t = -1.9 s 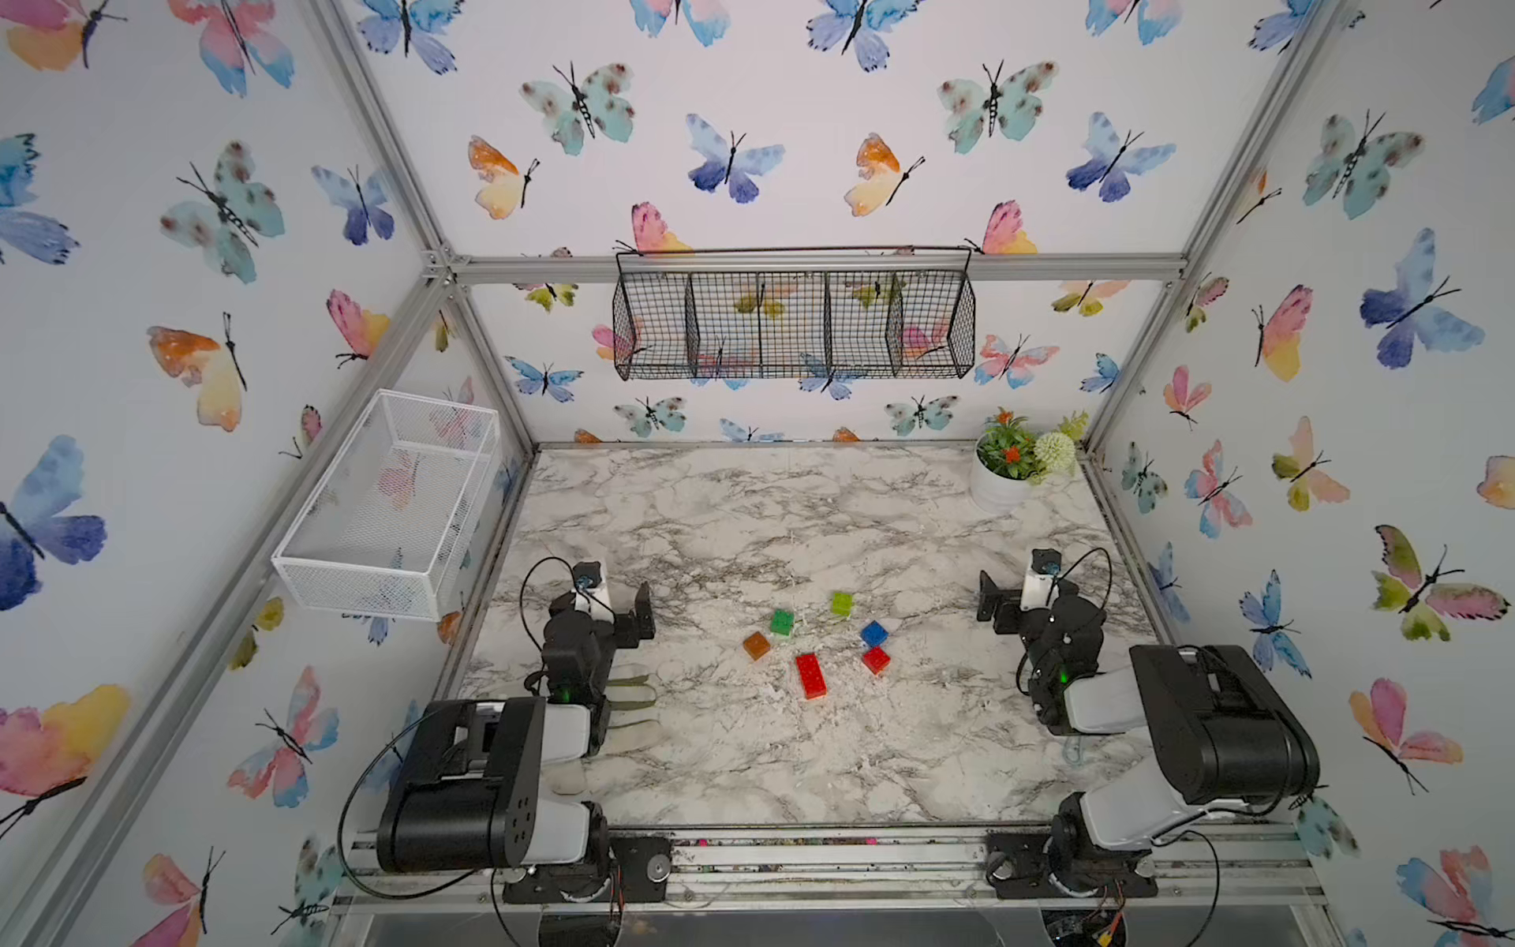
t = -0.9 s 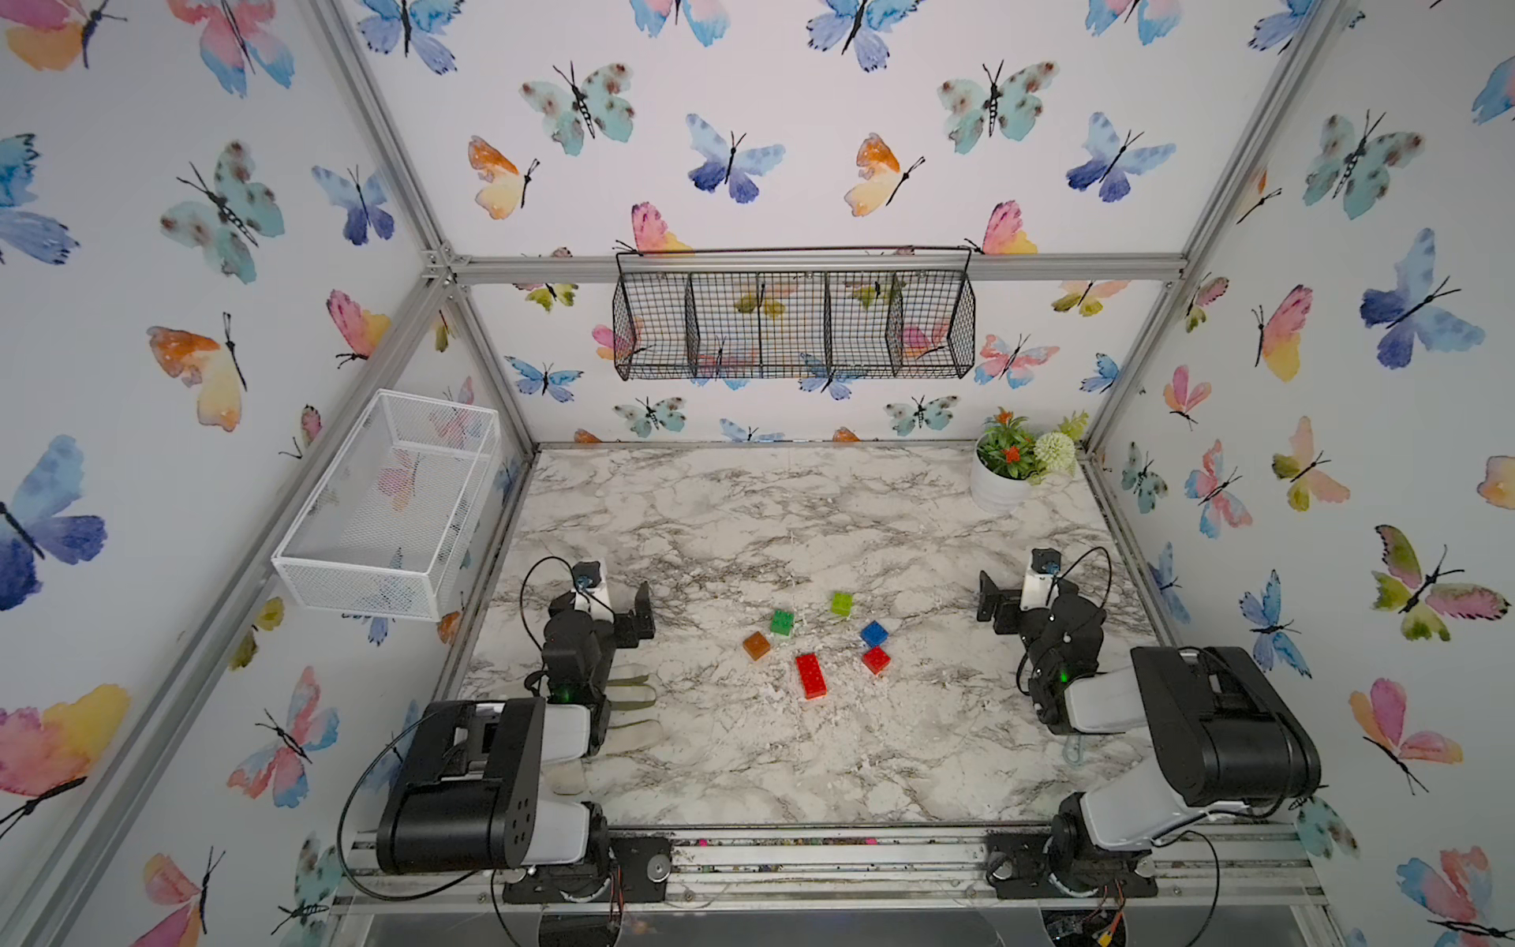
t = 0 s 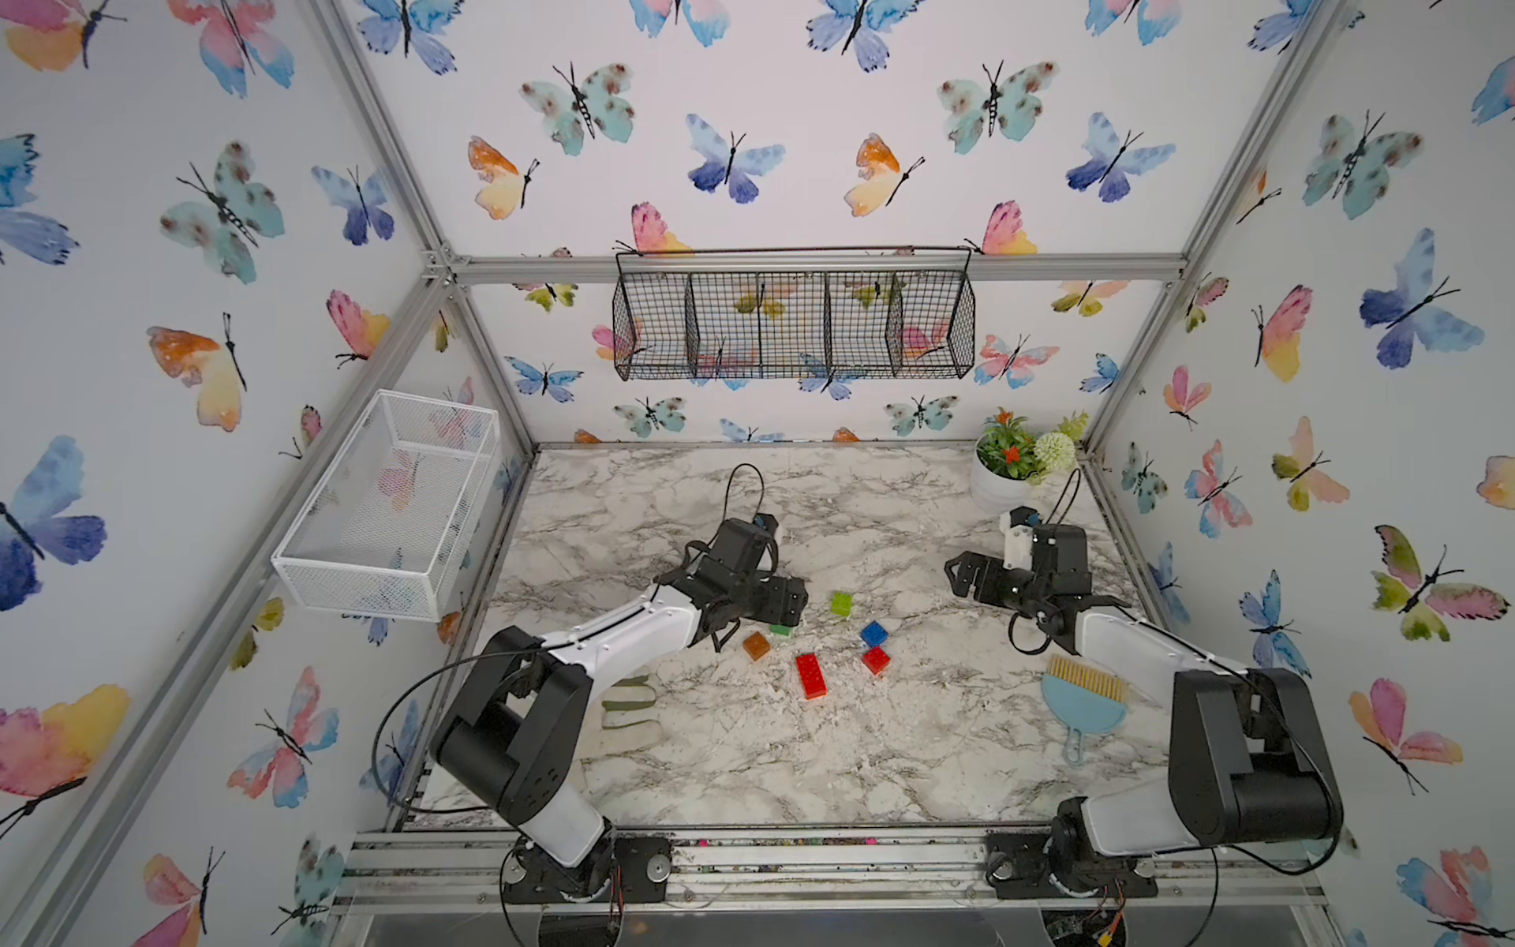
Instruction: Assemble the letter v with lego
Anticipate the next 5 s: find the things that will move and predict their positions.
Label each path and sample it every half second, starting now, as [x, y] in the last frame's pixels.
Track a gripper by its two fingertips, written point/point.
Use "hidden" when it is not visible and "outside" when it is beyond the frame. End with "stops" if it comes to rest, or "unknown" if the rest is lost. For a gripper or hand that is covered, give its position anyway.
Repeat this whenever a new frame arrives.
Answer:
long red lego brick: [810, 675] [810, 675] [810, 675] [810, 675] [809, 673] [802, 640] [795, 608] [788, 578] stops
robot's left gripper: [754, 588]/[802, 597] [770, 615]/[801, 624] [780, 603]/[797, 607] [763, 591]/[801, 590] [660, 582]/[711, 563] [628, 599]/[680, 578] stops
robot's right gripper: [948, 566]/[995, 577] [952, 571]/[1000, 585] [917, 590]/[959, 593] [856, 655]/[884, 637] [806, 686]/[835, 658] [799, 681]/[819, 660] [811, 658]/[821, 643] [777, 586]/[782, 569] stops

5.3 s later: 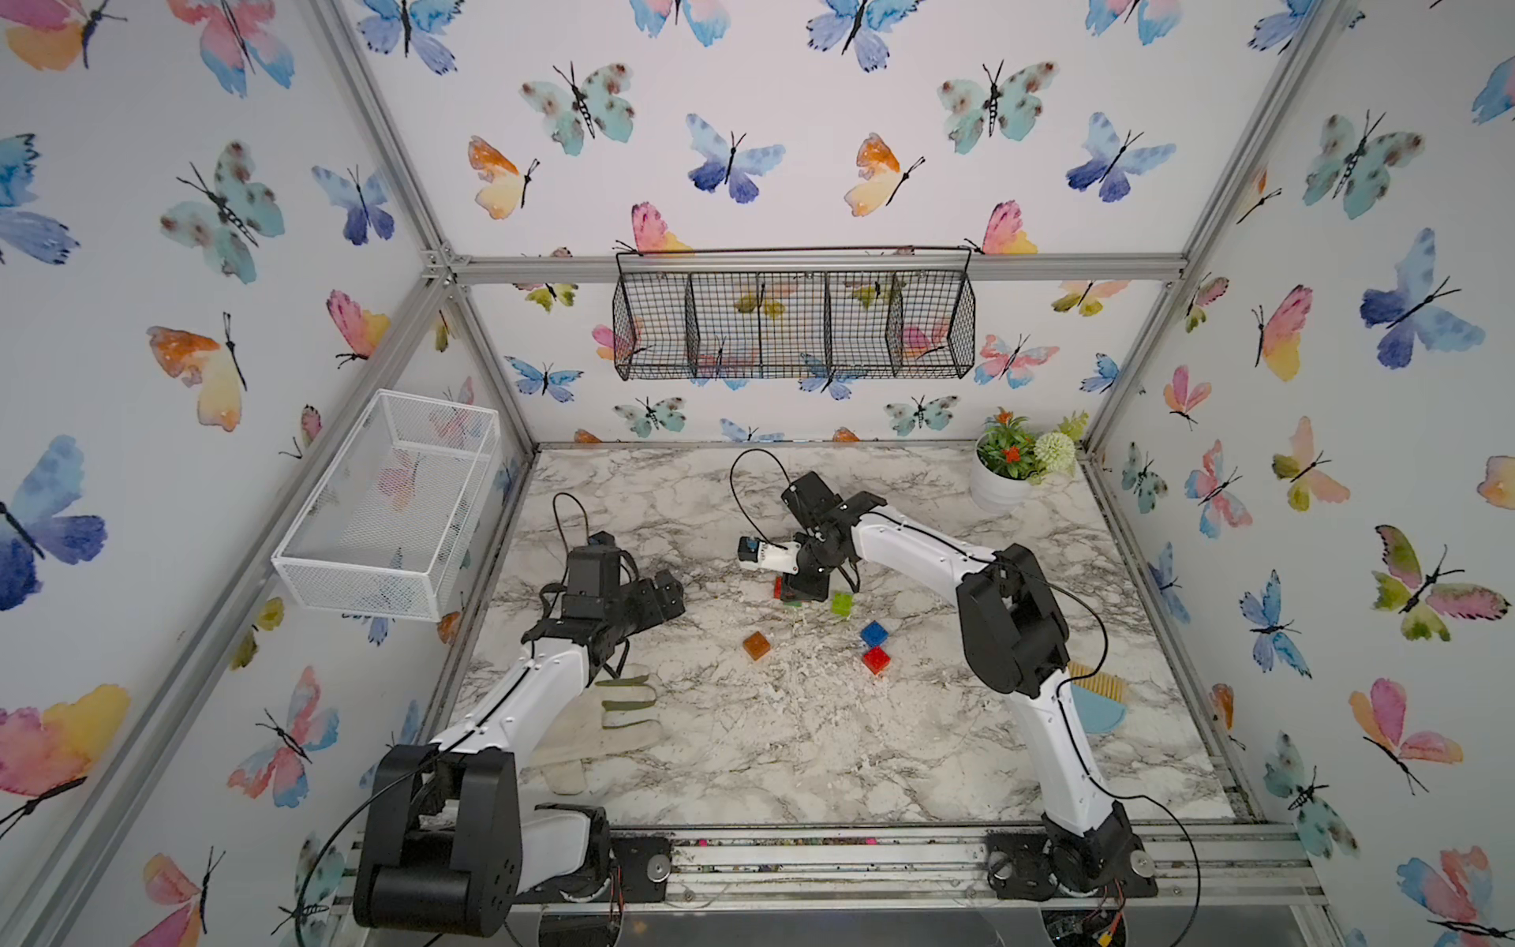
robot's left gripper: [628, 608]/[680, 588] [628, 610]/[680, 590] [628, 611]/[680, 590] [628, 611]/[680, 591] [629, 612]/[680, 592] [632, 611]/[683, 591] [656, 604]/[701, 585] [667, 597]/[709, 579] [667, 596]/[709, 580] [711, 566]/[747, 554] [748, 561]/[777, 549]
robot's right gripper: [783, 599]/[785, 582] [784, 600]/[785, 584] [782, 600]/[784, 583] [784, 598]/[786, 582] [786, 599]/[789, 583] [784, 602]/[788, 587] [785, 605]/[790, 590] [782, 597]/[788, 581] [782, 609]/[802, 565] [808, 557]/[849, 542] [792, 580]/[817, 584]

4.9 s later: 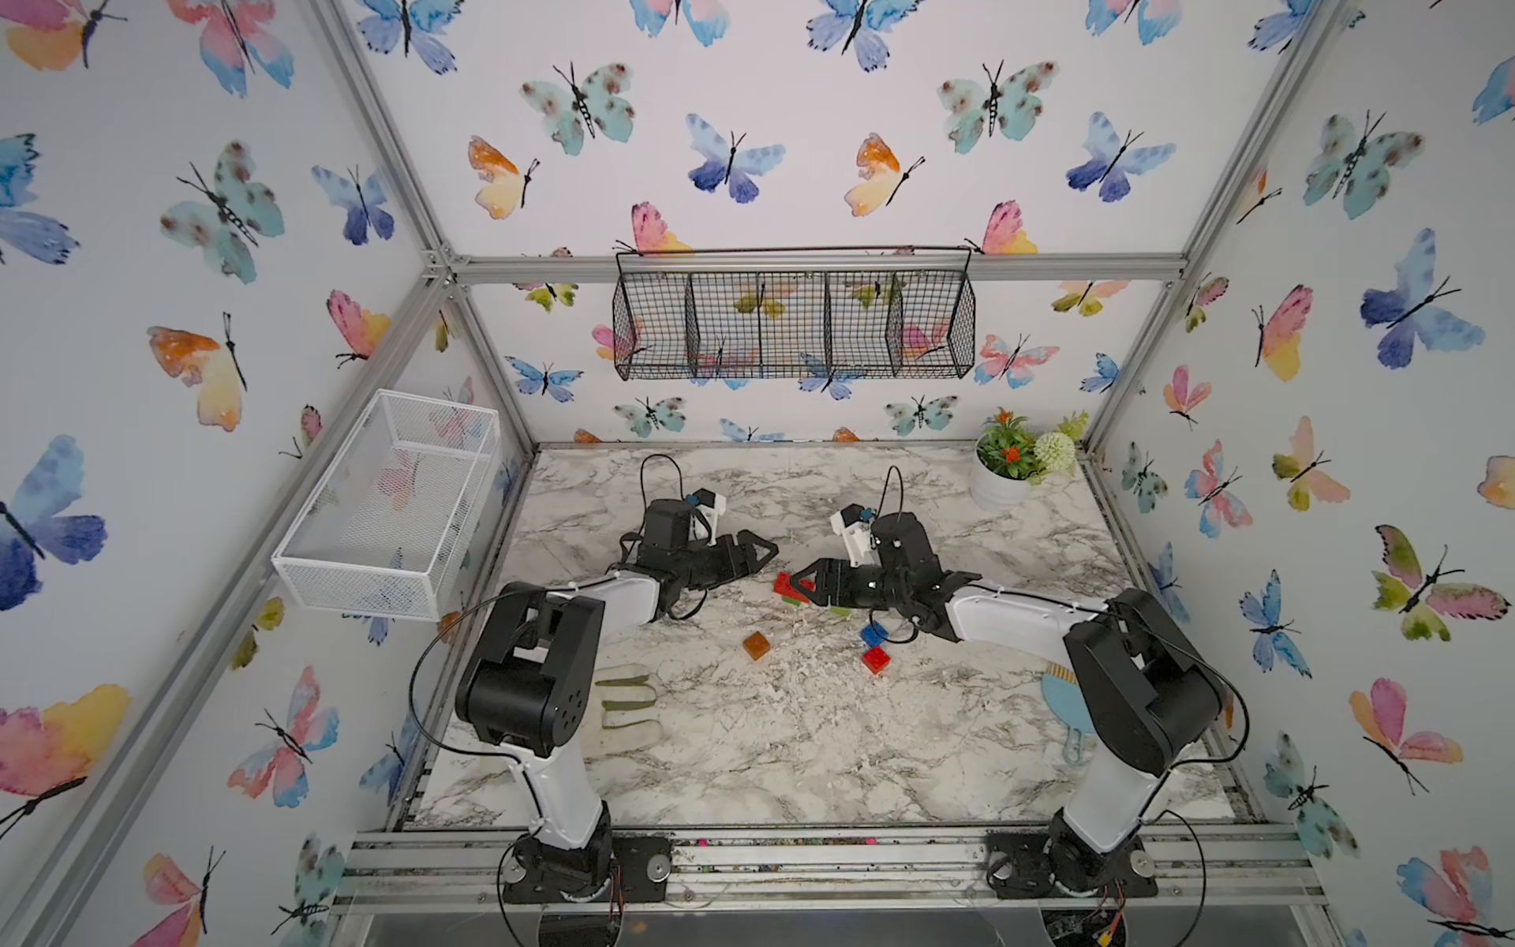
robot's left gripper: [746, 560]/[776, 549] [759, 570]/[783, 559] [766, 580]/[785, 572] [768, 586]/[782, 581] [767, 591]/[780, 586] [762, 591]/[782, 583] [762, 592]/[779, 582] [756, 594]/[779, 582] [756, 577]/[782, 564] [765, 575]/[787, 565] [768, 582]/[786, 573]
robot's right gripper: [791, 581]/[816, 583] [798, 595]/[822, 603] [796, 589]/[817, 597] [795, 583]/[812, 588] [797, 586]/[811, 589] [793, 575]/[808, 580] [792, 576]/[807, 581] [791, 563]/[814, 568] [805, 563]/[833, 566] [832, 599]/[861, 600] [836, 595]/[854, 595]

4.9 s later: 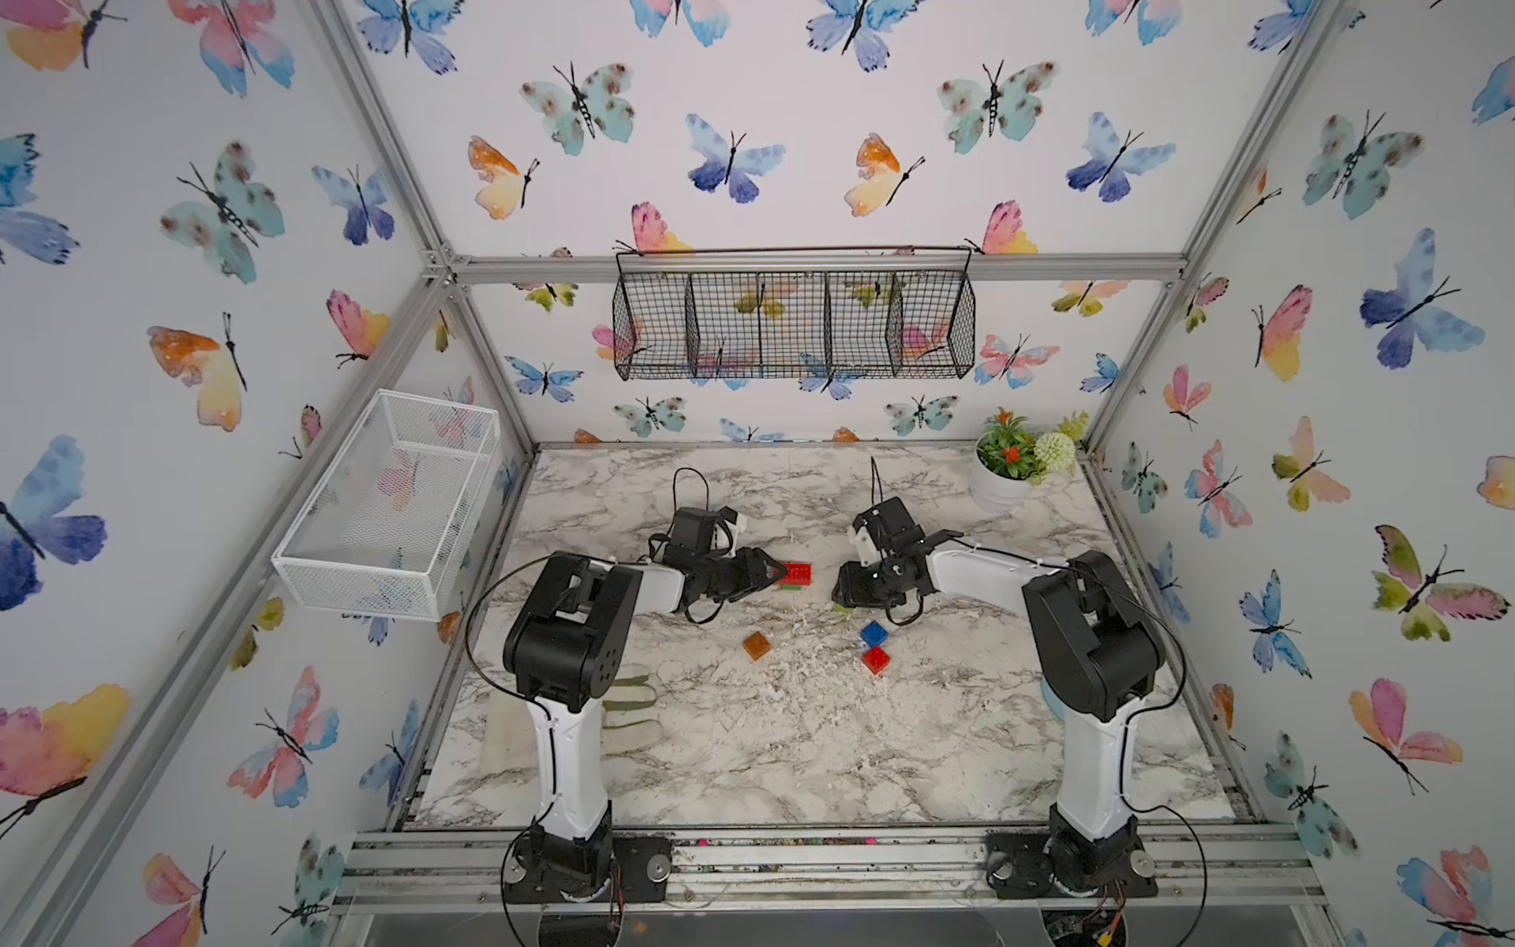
lime green square lego brick: [843, 604] [847, 597] [847, 597] [846, 595] [843, 590] [836, 571] hidden hidden hidden hidden hidden
robot's right gripper: [834, 598]/[856, 598] [838, 592]/[859, 591] [842, 590]/[860, 588] [841, 590]/[858, 588] [831, 588]/[848, 587] [822, 565]/[839, 565] [813, 542]/[830, 542] [804, 558]/[821, 556] stops

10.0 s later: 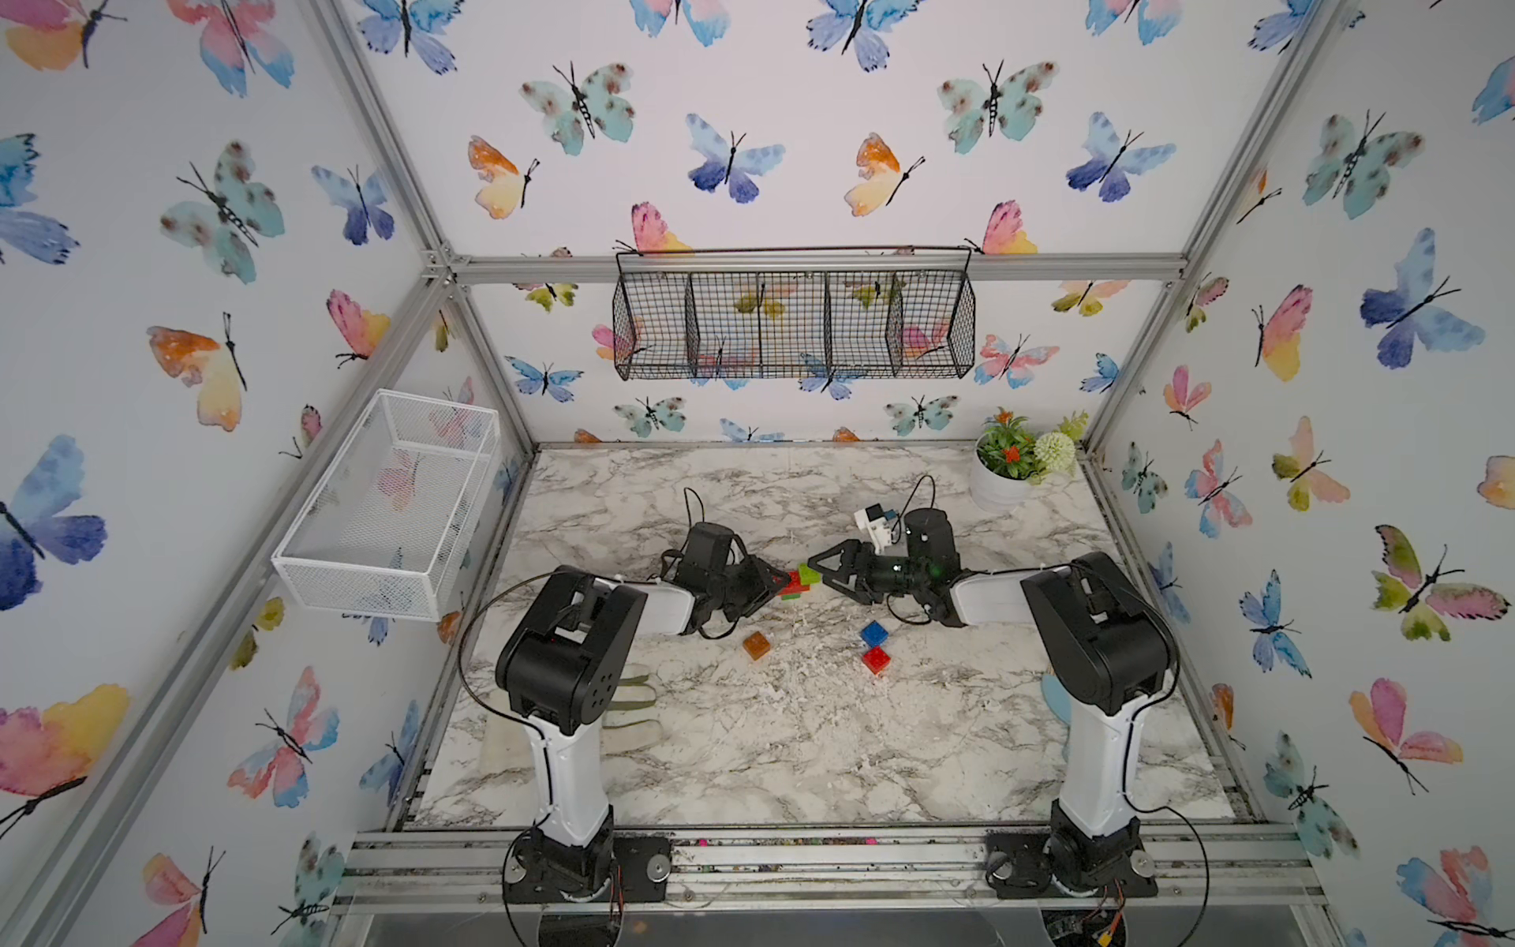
robot's left gripper: [775, 592]/[787, 582] [775, 592]/[787, 582] [775, 592]/[787, 582] [775, 592]/[787, 581] [777, 592]/[789, 581] [778, 591]/[789, 581] [776, 591]/[788, 580] [760, 603]/[785, 580] [737, 621]/[767, 601] [745, 637]/[781, 634] [751, 649]/[783, 639]

